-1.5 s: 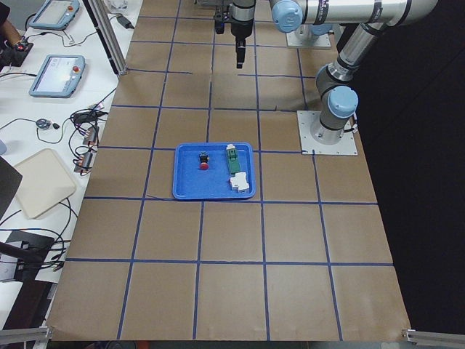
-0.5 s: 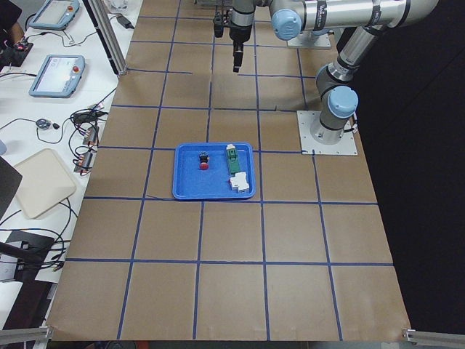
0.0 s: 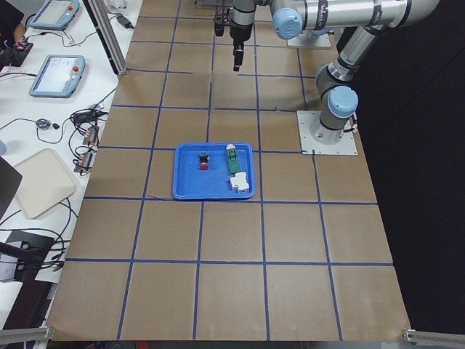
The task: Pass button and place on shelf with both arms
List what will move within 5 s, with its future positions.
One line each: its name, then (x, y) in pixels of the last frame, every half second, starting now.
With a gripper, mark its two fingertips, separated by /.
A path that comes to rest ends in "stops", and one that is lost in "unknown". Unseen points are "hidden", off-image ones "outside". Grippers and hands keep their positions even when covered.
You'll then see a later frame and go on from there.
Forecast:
robot's left gripper: (236, 72)/(236, 58) (236, 72)/(235, 58) (234, 73)/(234, 59) (229, 93)/(224, 78) (229, 140)/(215, 125) (230, 158)/(209, 150) (212, 160)/(191, 157) (208, 161)/(188, 162) (210, 162)/(190, 164) stops

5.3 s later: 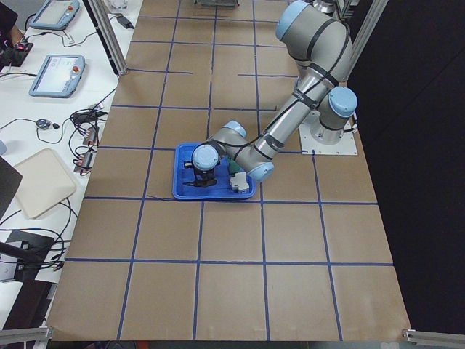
robot's left gripper: (211, 164)/(194, 165) (209, 164)/(200, 165) (207, 158)/(198, 159) (198, 122)/(189, 123) (200, 72)/(192, 72) (213, 40)/(205, 40) (220, 22)/(212, 23) (224, 15)/(215, 15) (225, 12)/(217, 12) (226, 10)/(218, 10) (230, 6)/(221, 6)
robot's right gripper: outside outside outside outside outside outside outside stops

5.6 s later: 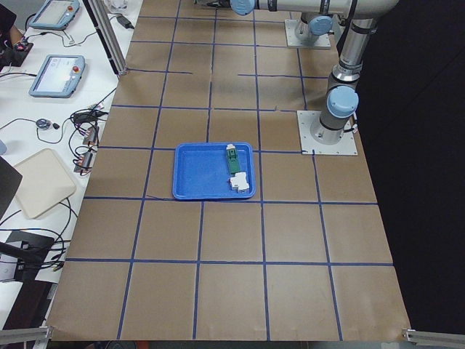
robot's left gripper: (230, 5)/(222, 5) (230, 4)/(222, 4) (231, 4)/(220, 4) (233, 5)/(213, 4) (219, 37)/(200, 30) (221, 64)/(203, 54) (223, 65)/(212, 51) (224, 69)/(216, 54) (227, 69)/(226, 54) (233, 68)/(233, 53) (233, 70)/(234, 55)
robot's right gripper: (236, 0)/outside (232, 0)/outside (232, 0)/outside (231, 0)/outside outside outside outside outside outside outside outside

